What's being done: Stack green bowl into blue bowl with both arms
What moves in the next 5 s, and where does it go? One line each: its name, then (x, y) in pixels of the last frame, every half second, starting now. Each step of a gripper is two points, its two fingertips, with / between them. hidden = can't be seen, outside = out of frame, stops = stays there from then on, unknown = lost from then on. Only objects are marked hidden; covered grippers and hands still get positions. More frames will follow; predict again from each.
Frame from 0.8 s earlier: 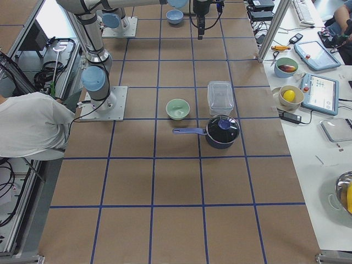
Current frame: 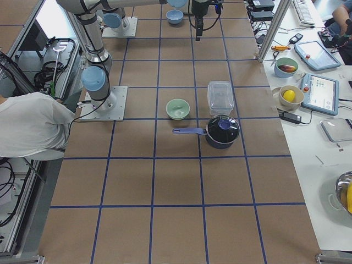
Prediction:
blue bowl: (175, 17) (175, 17) (175, 17) (175, 17) (182, 25) (189, 33) (196, 42) (196, 45) (196, 49) (196, 53) (196, 53)
green bowl: (178, 109) (178, 109) (178, 109) (178, 109) (178, 109) (178, 109) (178, 109) (180, 105) (182, 102) (185, 98) (192, 77)
left gripper: outside outside (176, 23)/(176, 20) (176, 23)/(176, 21) (183, 31)/(183, 29) (190, 39)/(190, 37) (196, 47)/(196, 45) outside outside outside outside
right gripper: (198, 41)/(198, 38) (198, 42)/(198, 38) (197, 42)/(197, 38) (197, 42)/(197, 38) (192, 67)/(192, 63) (187, 95)/(187, 91) (182, 120)/(182, 115) (184, 116)/(184, 113) (187, 113)/(187, 110) (189, 110)/(189, 107) (193, 87)/(193, 84)

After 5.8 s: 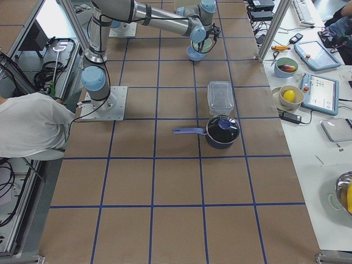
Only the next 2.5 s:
green bowl: (202, 45) (200, 47) (198, 50) stops
right gripper: (200, 52)/(200, 50) (200, 53)/(201, 51) (201, 54)/(201, 52) (201, 51)/(201, 49) (201, 44)/(201, 41) (199, 44)/(199, 40)

